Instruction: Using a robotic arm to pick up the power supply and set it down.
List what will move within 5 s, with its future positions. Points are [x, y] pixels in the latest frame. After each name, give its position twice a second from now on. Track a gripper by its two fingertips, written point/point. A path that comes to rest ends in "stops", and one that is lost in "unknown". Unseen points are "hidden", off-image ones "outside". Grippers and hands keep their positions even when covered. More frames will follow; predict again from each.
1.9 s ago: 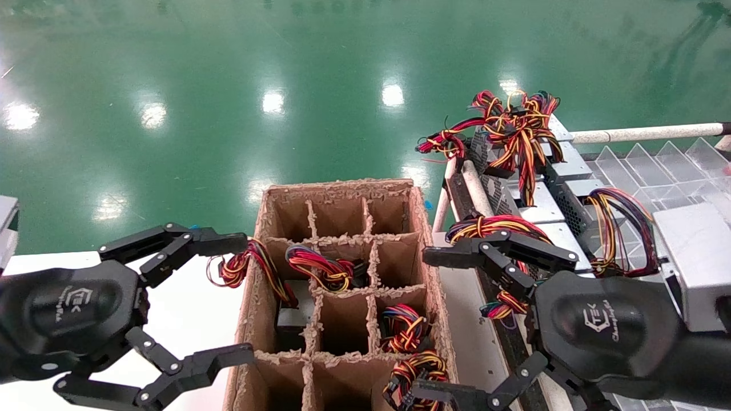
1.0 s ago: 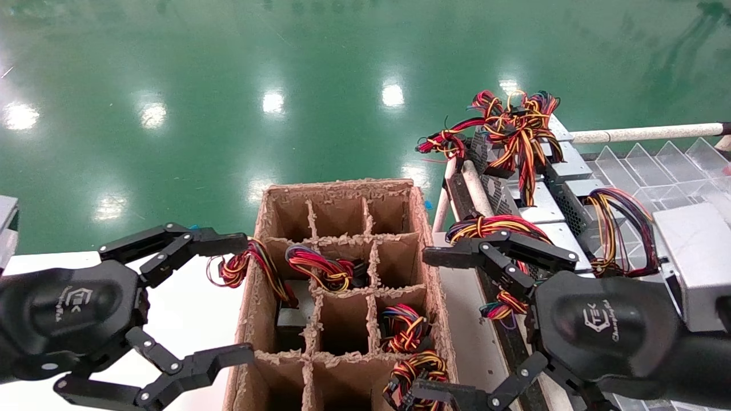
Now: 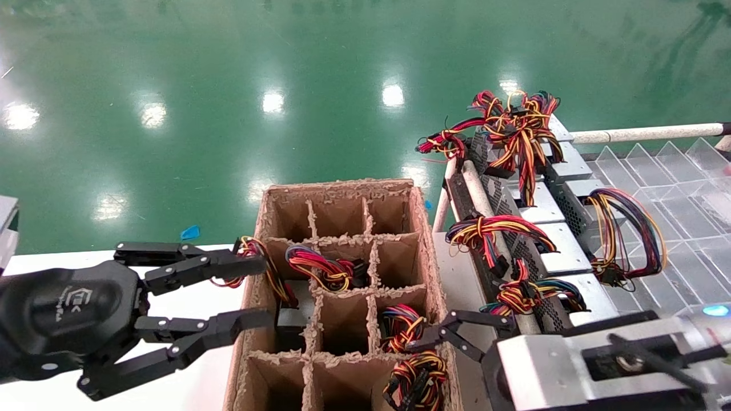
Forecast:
gray power supply with colored cables: [413, 395] [413, 395] [414, 396] [416, 399] [416, 395] [415, 380] [409, 331] [412, 239] [488, 86] [617, 53] [660, 95]
robot's left gripper: [265, 319]/[261, 260] [269, 296]/[268, 279] [269, 290]/[269, 285] stops
robot's right gripper: outside/[422, 353] outside/[413, 348] outside/[410, 368] [425, 406]/[418, 387] [410, 390]/[405, 377] [408, 335]/[401, 323] [420, 228]/[413, 217] [444, 78]/[439, 64] outside outside outside

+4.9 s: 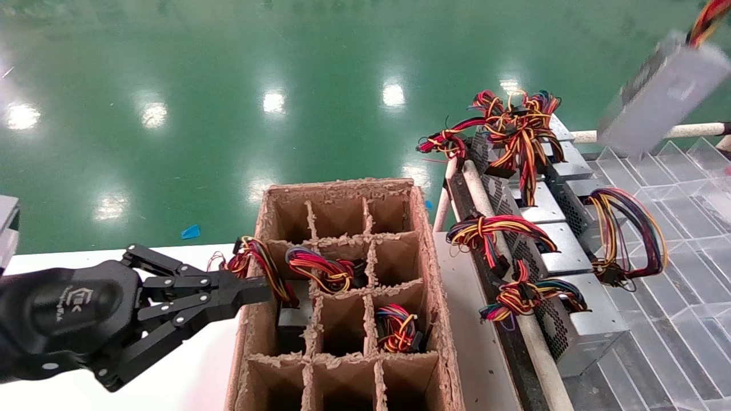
gray power supply with colored cables: [665, 91] [641, 111] [617, 131] [602, 139] [593, 139] [586, 139] [589, 139] [591, 138] [592, 138] [592, 138] hidden
robot's right gripper: outside outside [680, 51]/[682, 43] [671, 59]/[673, 52] [651, 59]/[653, 52] [612, 73]/[613, 67] [596, 83]/[597, 77] [585, 86]/[588, 70] [550, 85]/[561, 46] [495, 122]/[516, 71] [460, 165]/[483, 110]

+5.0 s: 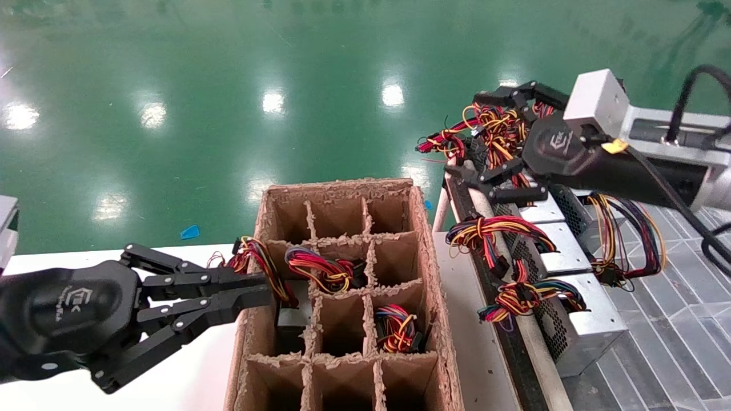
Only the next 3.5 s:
robot's left gripper: [269, 291]/[269, 283] [268, 304]/[266, 272] [261, 329]/[257, 253] [252, 346]/[248, 243] stops
robot's right gripper: [460, 165]/[483, 110] [440, 237]/[459, 171] [436, 368]/[441, 267] [437, 392]/[440, 283] [437, 380]/[440, 276] stops

